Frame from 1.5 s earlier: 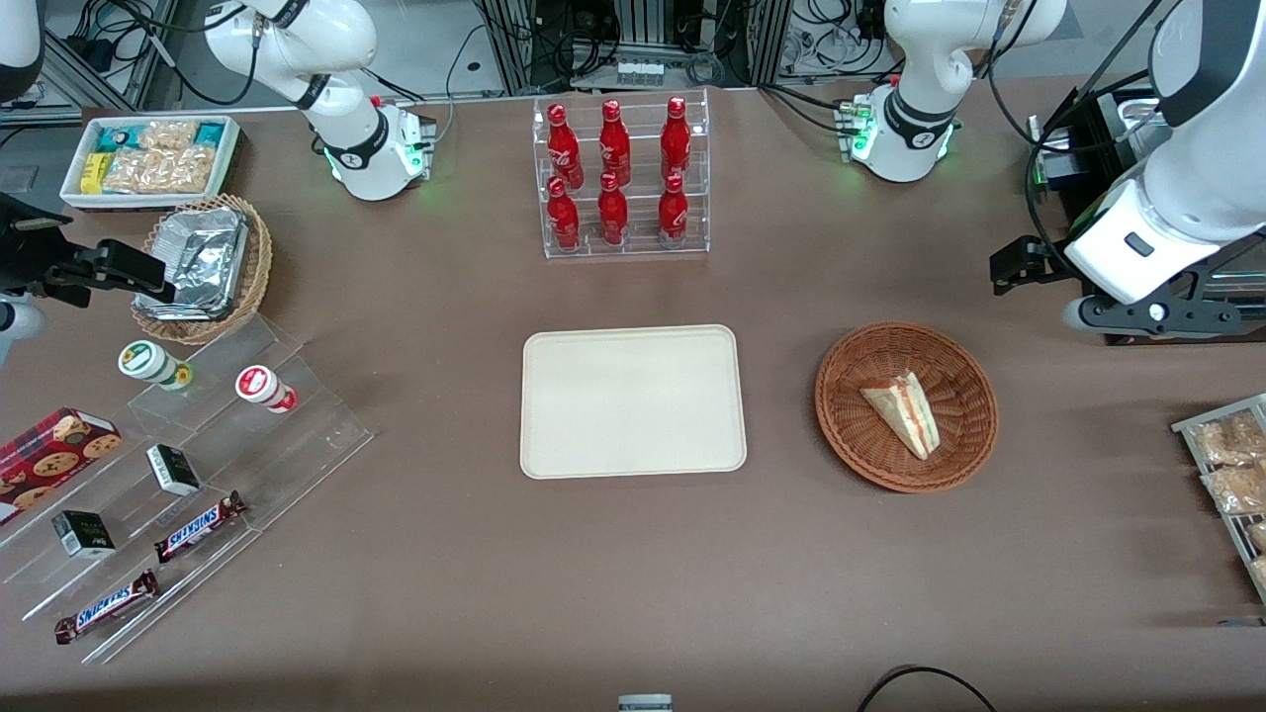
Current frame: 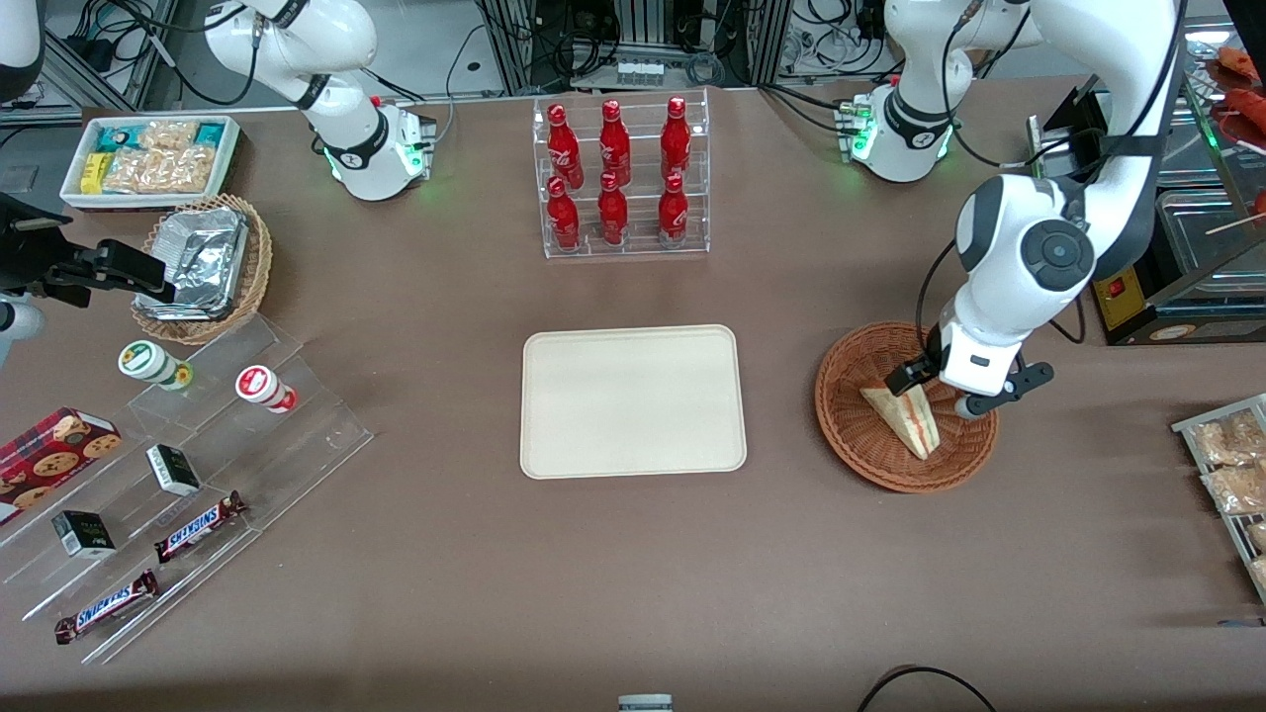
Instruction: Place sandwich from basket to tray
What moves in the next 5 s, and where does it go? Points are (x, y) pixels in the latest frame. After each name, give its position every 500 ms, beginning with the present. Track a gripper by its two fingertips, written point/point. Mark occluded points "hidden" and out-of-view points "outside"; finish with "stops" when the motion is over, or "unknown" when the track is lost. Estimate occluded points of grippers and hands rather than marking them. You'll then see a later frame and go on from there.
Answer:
triangular sandwich: (904, 411) (904, 411) (904, 411) (904, 412) (904, 425) (831, 431) (728, 433) (653, 408) (635, 402) stops
gripper: (897, 391)/(946, 367) (891, 407)/(927, 370) (884, 409)/(919, 373) (891, 404)/(909, 387) (904, 405)/(912, 398) (841, 408)/(851, 405) (717, 408)/(726, 405) (642, 384)/(651, 381) (628, 378)/(638, 375) (613, 385)/(644, 377) (603, 386)/(659, 372)

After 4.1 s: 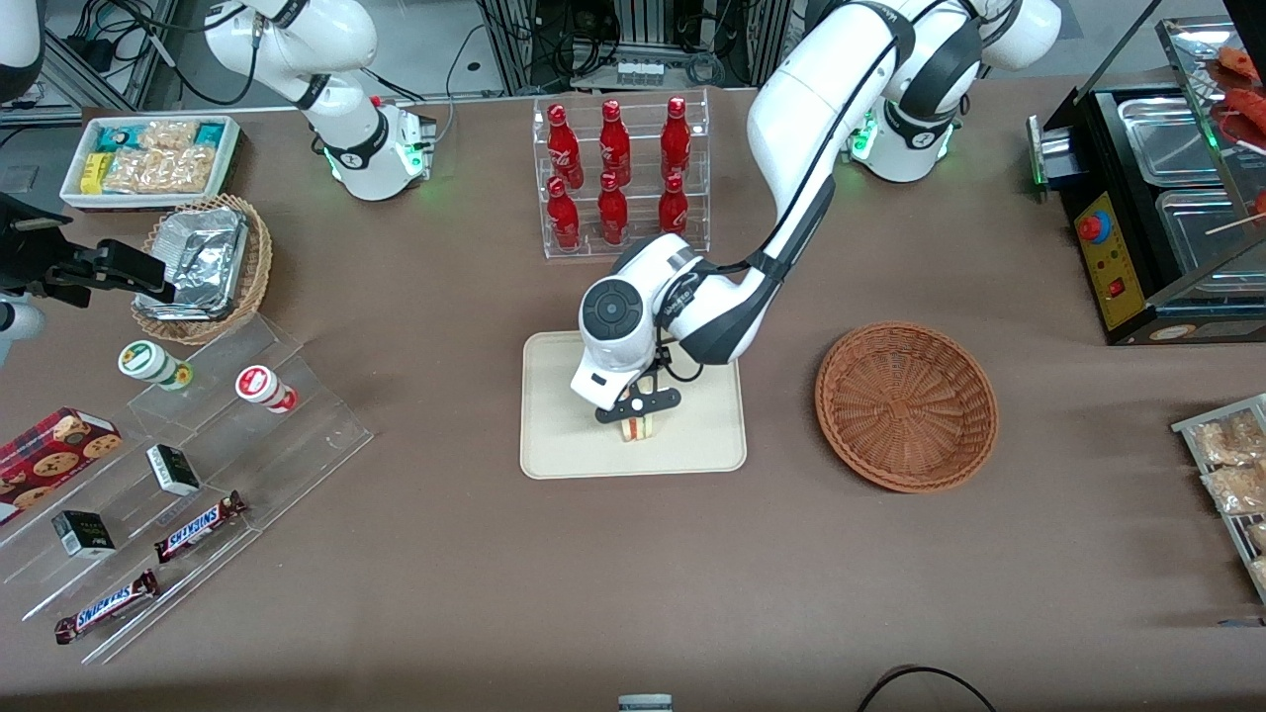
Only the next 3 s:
gripper: (628, 379)/(636, 376) (609, 387)/(645, 378) (607, 385)/(664, 372) (695, 397)/(755, 387) (797, 389)/(860, 385) (873, 357)/(940, 358) (966, 317)/(1038, 326)

